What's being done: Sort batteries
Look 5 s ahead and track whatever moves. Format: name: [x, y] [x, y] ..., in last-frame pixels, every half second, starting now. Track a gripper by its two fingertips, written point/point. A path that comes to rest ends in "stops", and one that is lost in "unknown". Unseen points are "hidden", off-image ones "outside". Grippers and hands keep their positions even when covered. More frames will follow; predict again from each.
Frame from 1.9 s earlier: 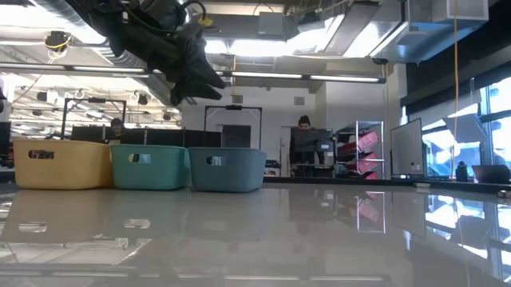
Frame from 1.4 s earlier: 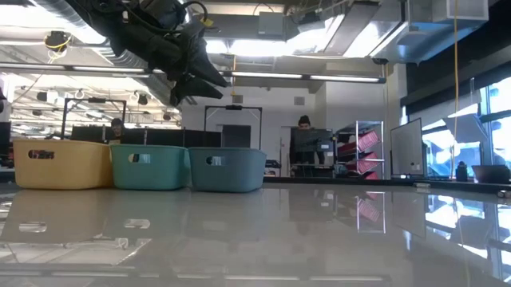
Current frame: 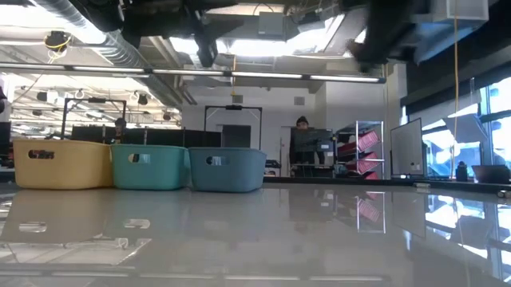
small cylindrical battery: hidden hidden hidden hidden hidden [251, 43] [252, 44] [253, 46] [250, 53] [237, 90] [225, 127]
robot's left gripper: [243, 22]/[239, 5] outside outside [262, 22]/[261, 4] [262, 30]/[262, 13] [261, 42]/[262, 25] [260, 45]/[261, 34] [261, 42]/[261, 38] [257, 49]/[258, 46] [202, 112]/[204, 110] [230, 125]/[232, 123]
robot's right gripper: [367, 65]/[368, 69] [262, 4]/[261, 9] outside [256, 15]/[256, 20] [255, 37]/[255, 41] [252, 40]/[252, 45] [252, 42]/[253, 46] [251, 41]/[253, 49] [257, 35]/[261, 55] [277, 53]/[282, 70] [280, 60]/[286, 75]

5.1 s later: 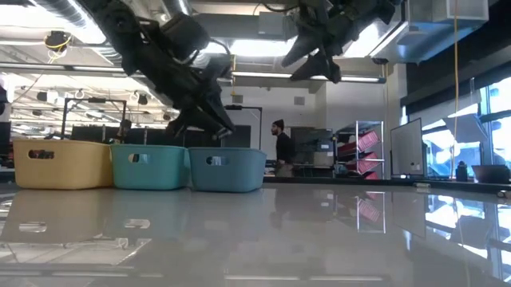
robot's left gripper: [230, 134]/[233, 130] [235, 124]/[243, 111] [212, 88]/[219, 78] [209, 90]/[216, 80] [207, 92]/[214, 83] [207, 92]/[214, 83] [207, 92]/[214, 83] [207, 92]/[214, 83] [207, 92]/[214, 84] [209, 90]/[216, 81] [222, 60]/[222, 46]
robot's right gripper: [283, 65]/[290, 80] [291, 74]/[298, 88] [424, 115]/[425, 122] outside outside outside outside outside outside outside [381, 60]/[381, 64]

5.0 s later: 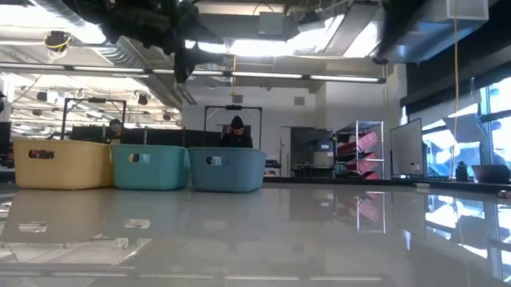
black and copper battery: hidden hidden [358, 207] [254, 208] [153, 207] [53, 203] hidden hidden hidden hidden hidden
robot's left gripper: [222, 60]/[222, 46] outside [211, 49]/[206, 31] [202, 62]/[198, 46] [167, 62]/[167, 50] outside [201, 1]/outside [213, 1]/outside [209, 2]/[207, 1] [204, 3]/[203, 2] [122, 92]/[122, 91]
robot's right gripper: [381, 60]/[381, 64] outside outside/[278, 3] [277, 12]/[273, 36] [217, 33]/[217, 55] outside/[197, 17] outside/[196, 15] outside/[197, 13] outside/[197, 12] outside/[206, 33] [223, 20]/[216, 56]

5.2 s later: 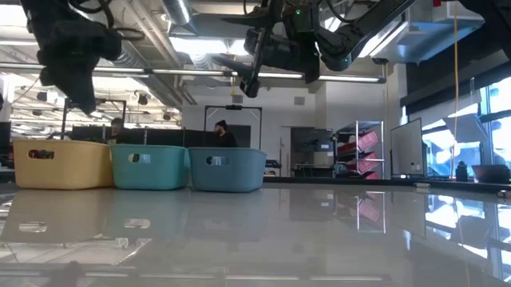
robot's left gripper: [93, 111]/[94, 111] [90, 128]/[94, 126] [101, 125]/[111, 120] [113, 69]/[112, 53] outside outside outside outside outside outside outside
robot's right gripper: [223, 20]/[216, 56] [232, 9]/[220, 47] outside/[229, 31] outside/[227, 33] outside/[223, 40] [236, 22]/[226, 64] [239, 27]/[229, 69] [236, 30]/[228, 72] [241, 43]/[240, 87] [247, 38]/[244, 83] [235, 31]/[237, 79]

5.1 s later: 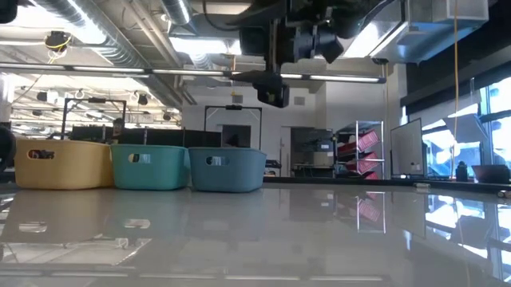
robot's left gripper: outside outside outside outside outside [61, 78]/[82, 71] [88, 141]/[101, 140] [105, 149]/[118, 144] [189, 81]/[206, 62] [201, 70]/[215, 53] [200, 75]/[211, 59]
robot's right gripper: [232, 26]/[235, 77] [234, 0]/[235, 63] outside/[245, 35] outside outside outside outside outside/[360, 21] [356, 84]/[372, 92] [373, 141]/[388, 143] [384, 162]/[401, 161]

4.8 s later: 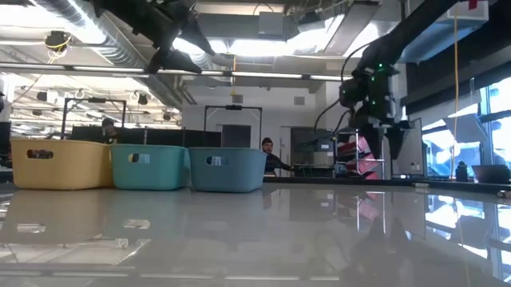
copper-tipped battery: [505, 194] [505, 194] [505, 194] [505, 194] [505, 194] [505, 194] [505, 194] [493, 189] [431, 168] [303, 56] [266, 16]
robot's left gripper: [201, 72]/[213, 56] [199, 76]/[211, 59] [198, 77]/[212, 58] [197, 78]/[210, 61] [197, 75]/[210, 59] [198, 75]/[210, 58] [198, 75]/[211, 58] [198, 75]/[211, 57] [198, 75]/[211, 57] [189, 87]/[201, 73] [226, 24]/[227, 17]
robot's right gripper: [376, 158]/[394, 158] [386, 163]/[405, 163] [412, 154]/[426, 157] [481, 162]/[487, 165] [491, 184]/[494, 183] [509, 192]/outside [503, 196]/[509, 193] [501, 197]/[505, 195] [440, 176]/[447, 177] [303, 76]/[307, 94] [270, 1]/[267, 24]

